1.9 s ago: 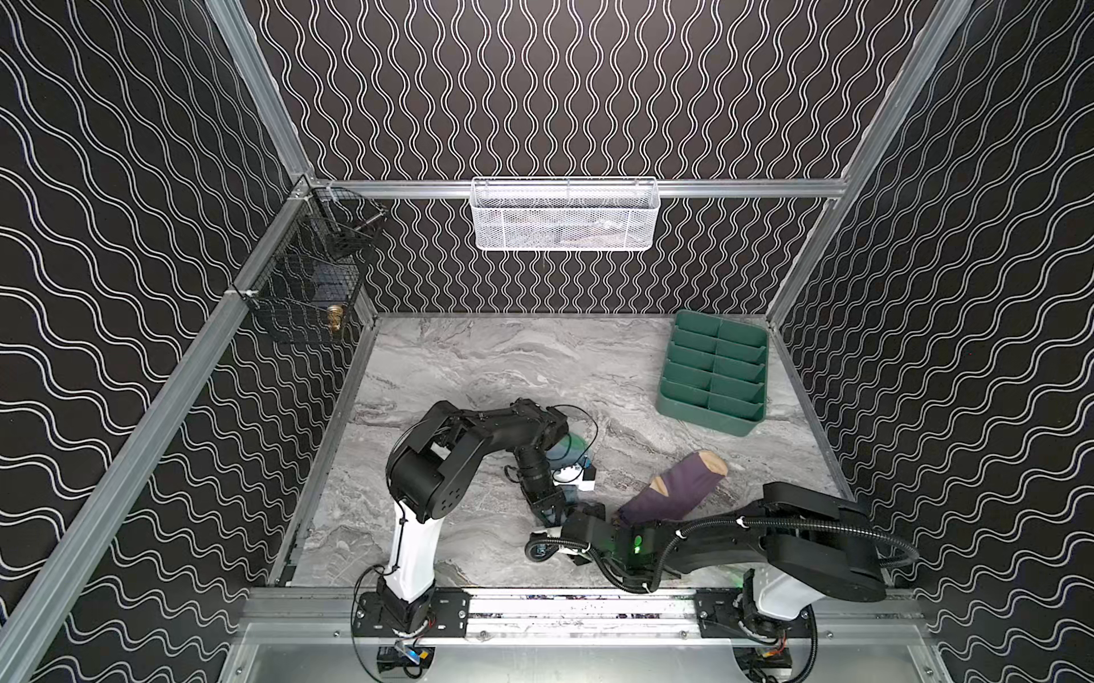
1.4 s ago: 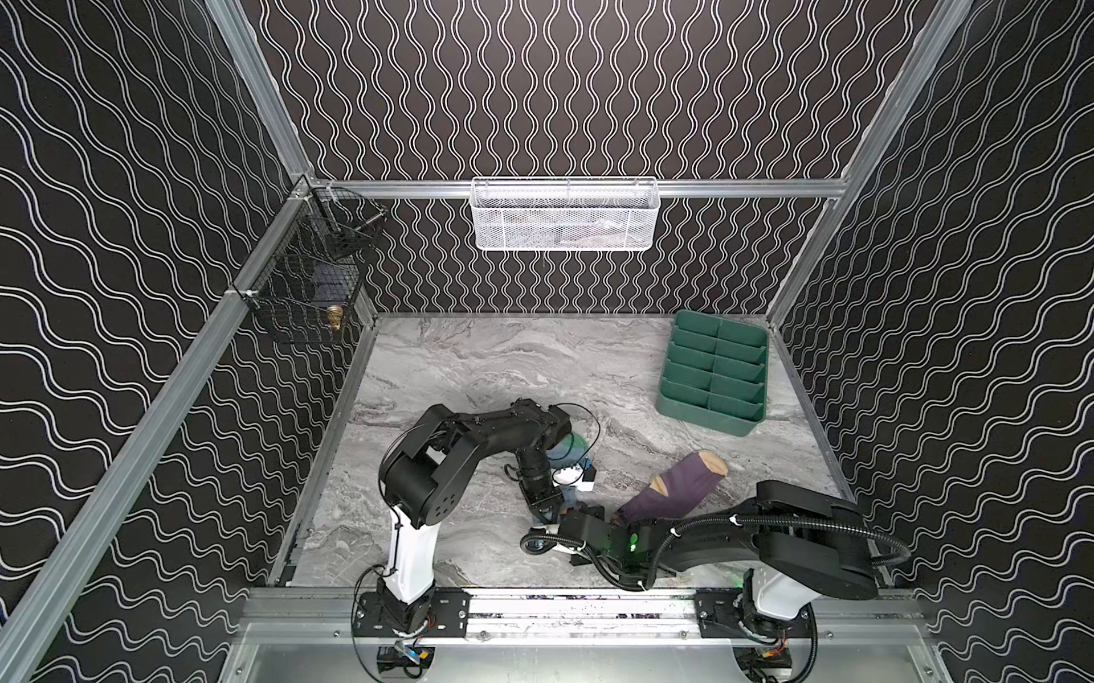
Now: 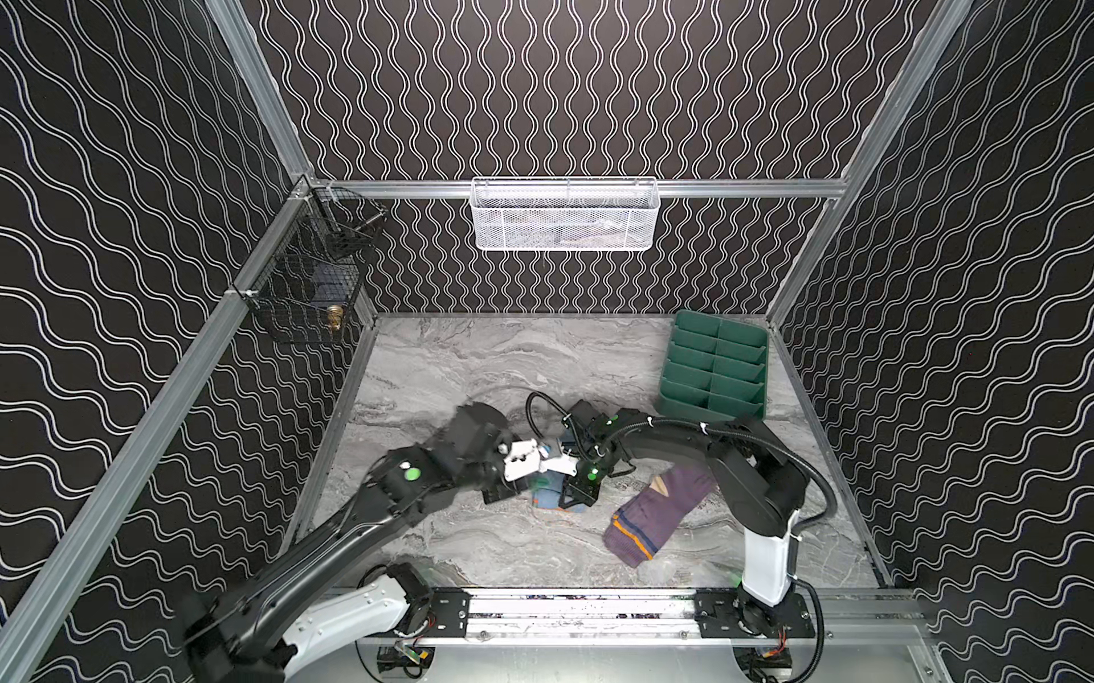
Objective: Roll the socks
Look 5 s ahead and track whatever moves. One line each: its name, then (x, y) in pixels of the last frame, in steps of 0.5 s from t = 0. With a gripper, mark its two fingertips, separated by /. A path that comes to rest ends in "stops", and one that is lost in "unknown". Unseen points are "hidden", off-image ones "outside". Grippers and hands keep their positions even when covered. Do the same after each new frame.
robot's left gripper: (527, 450)/(534, 474) (544, 507)/(542, 528) (549, 487)/(548, 507) (547, 503)/(547, 505) (550, 495)/(549, 498) (552, 494)/(552, 498) (562, 501)/(563, 504) (561, 526)/(561, 528) (555, 534)/(555, 536) (553, 529)/(554, 532) (539, 484)/(545, 501)
robot's right gripper: (562, 506)/(563, 504) (558, 508)/(558, 507) (557, 509)/(557, 508) (559, 509)/(560, 501) (580, 482)/(588, 456) (612, 401)/(638, 378) (596, 542)/(598, 506) (580, 533)/(577, 502) (568, 532)/(565, 514) (568, 532)/(567, 528) (569, 533)/(569, 529)

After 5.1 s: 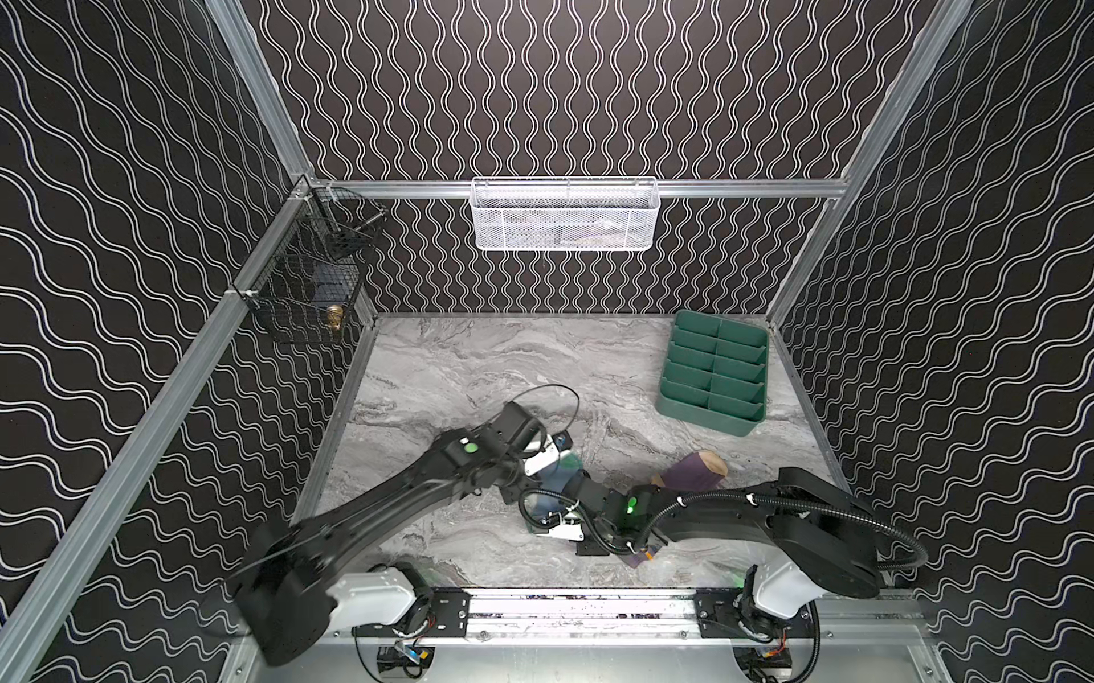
robot's left gripper: (527, 464)/(536, 481) (441, 402)/(484, 433) (533, 465)/(536, 507) (549, 504)/(542, 535) (555, 517)/(555, 517) (557, 515)/(556, 519) (561, 513)/(561, 517) (565, 515)/(565, 518) (569, 522)/(570, 525) (568, 520)/(568, 523) (548, 465)/(552, 489)
robot's right gripper: (569, 532)/(569, 528) (568, 529)/(568, 525) (570, 528)/(570, 525) (571, 526)/(571, 524) (572, 523)/(572, 521) (594, 466)/(610, 426) (644, 402)/(690, 378) (606, 534)/(604, 500) (579, 519)/(580, 494) (579, 517)/(579, 513) (578, 529)/(578, 524)

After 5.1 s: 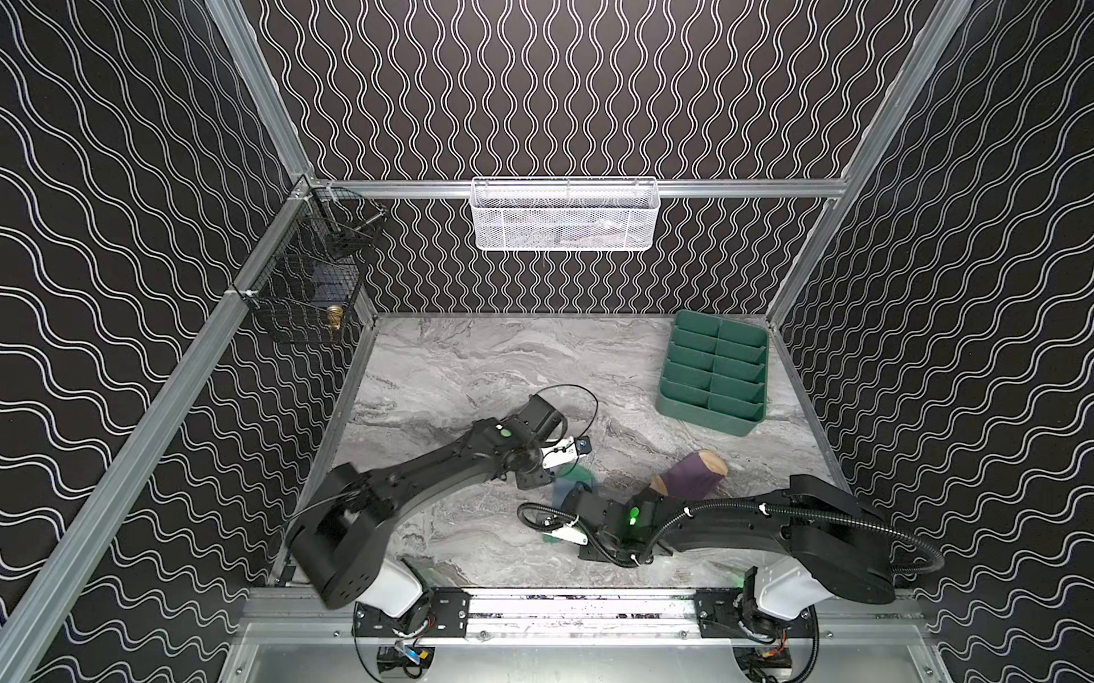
robot's left gripper: (542, 450)/(548, 475) (462, 387)/(488, 413) (525, 465)/(528, 502) (546, 493)/(540, 528) (545, 509)/(544, 513) (549, 515)/(548, 520) (552, 506)/(552, 512) (551, 508)/(551, 513) (552, 509)/(552, 514) (552, 508)/(553, 513) (547, 492)/(551, 511)
robot's right gripper: (578, 531)/(578, 526) (567, 524)/(568, 519) (555, 523)/(556, 520) (555, 521)/(555, 518) (556, 521)/(556, 518) (583, 487)/(591, 461) (629, 426)/(650, 405) (595, 528)/(592, 501) (571, 522)/(568, 495) (561, 507)/(560, 494) (561, 508)/(560, 504)

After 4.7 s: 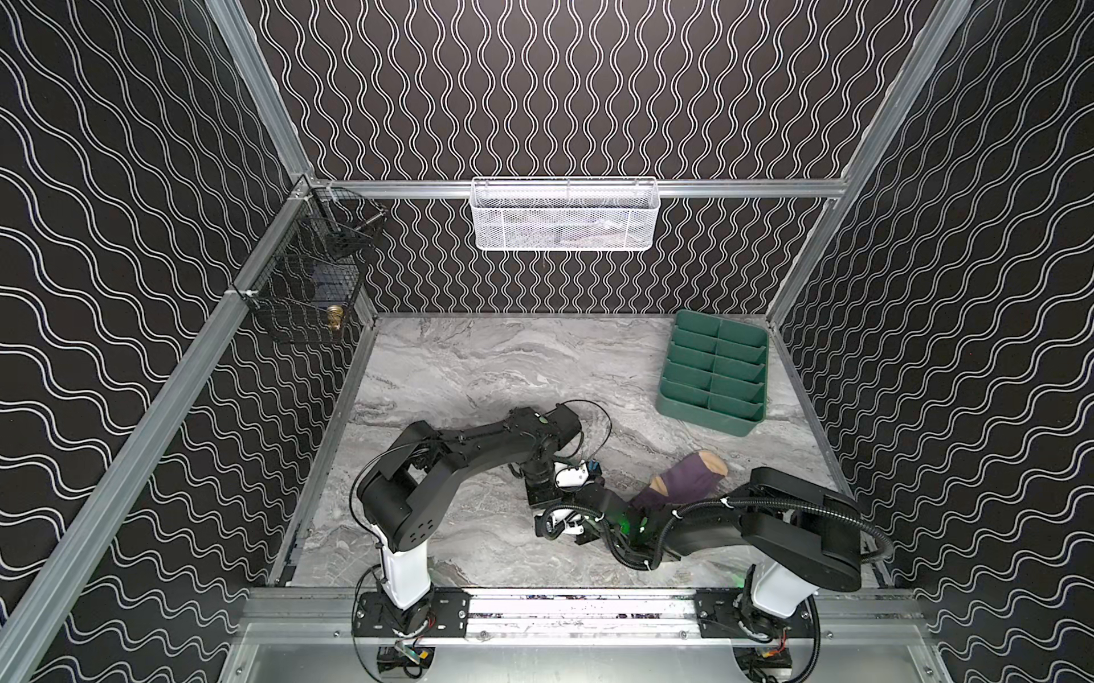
robot's left gripper: (550, 507)/(551, 512) (540, 482)/(546, 506) (493, 419)/(511, 447) (501, 438)/(516, 474) (538, 500)/(535, 536) (543, 503)/(542, 518) (548, 507)/(548, 513) stops
robot's right gripper: (561, 502)/(560, 499) (560, 513)/(559, 508) (561, 519)/(561, 513) (552, 518)/(552, 514) (551, 517)/(551, 514) (552, 518)/(551, 515) (560, 514)/(560, 501) (595, 465)/(603, 446) (652, 412)/(672, 399) (587, 518)/(589, 494) (578, 513)/(576, 491)

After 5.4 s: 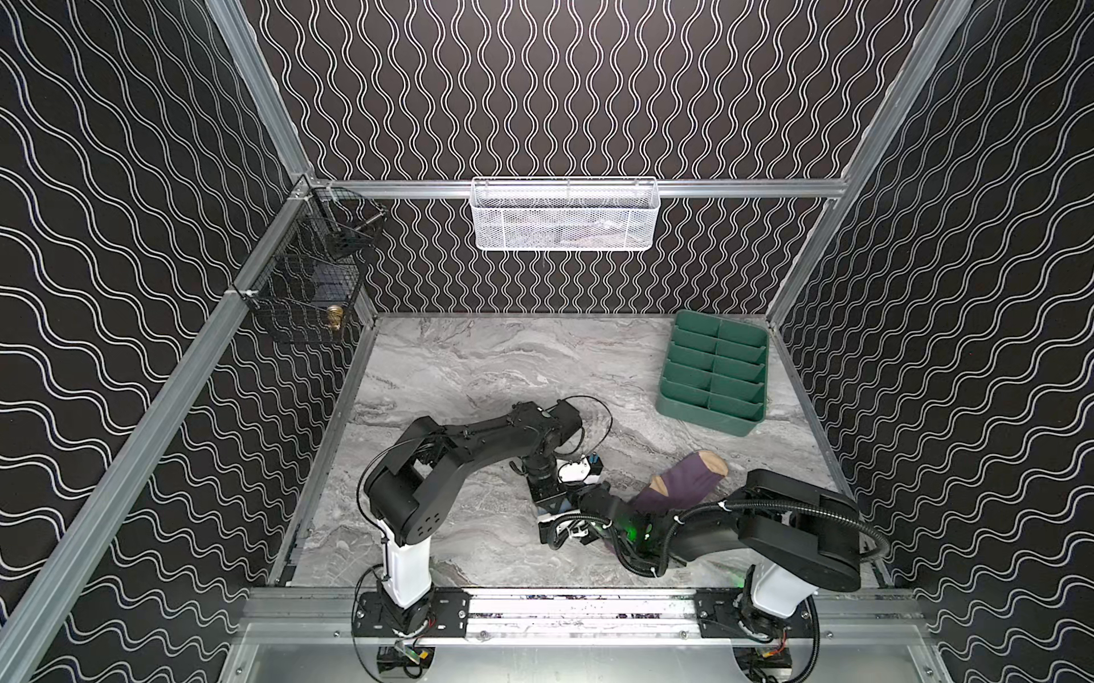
robot's left gripper: (553, 509)/(554, 514) (551, 503)/(554, 512) (528, 471)/(534, 492) (513, 450)/(524, 462) (545, 486)/(555, 492) (555, 488)/(564, 491) (557, 487)/(564, 489) (559, 485)/(566, 487) (566, 477)/(571, 479) (558, 461)/(565, 463) (483, 375)/(503, 388)
robot's right gripper: (566, 504)/(563, 488) (566, 501)/(566, 497) (571, 507)/(570, 500) (584, 514)/(583, 507) (580, 506)/(580, 500) (579, 506)/(579, 500) (580, 512)/(580, 505) (581, 515)/(581, 508) (575, 525)/(575, 518) (560, 520)/(560, 514) (566, 524)/(566, 518)

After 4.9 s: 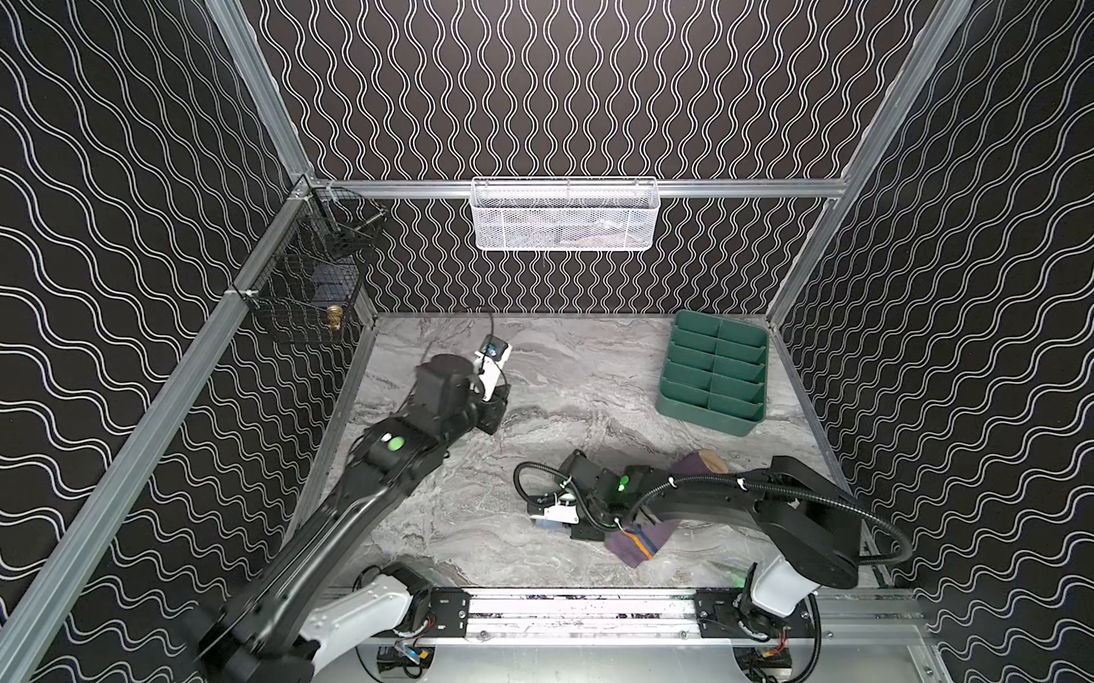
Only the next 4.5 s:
robot's left gripper: (490, 377)/(508, 386) (517, 424)/(530, 461) (546, 501)/(543, 538) (547, 498)/(540, 529) (540, 502)/(539, 506) (554, 502)/(553, 509) (559, 504)/(559, 511) (560, 504)/(561, 510) (559, 540)/(561, 544) (557, 543)/(559, 547)
robot's right gripper: (566, 524)/(566, 517) (558, 521)/(558, 515) (555, 521)/(555, 516) (553, 521)/(553, 517) (555, 518)/(555, 514) (579, 492)/(583, 470) (620, 405)/(642, 387) (607, 468)/(619, 434) (595, 530)/(585, 504) (586, 538)/(574, 512)

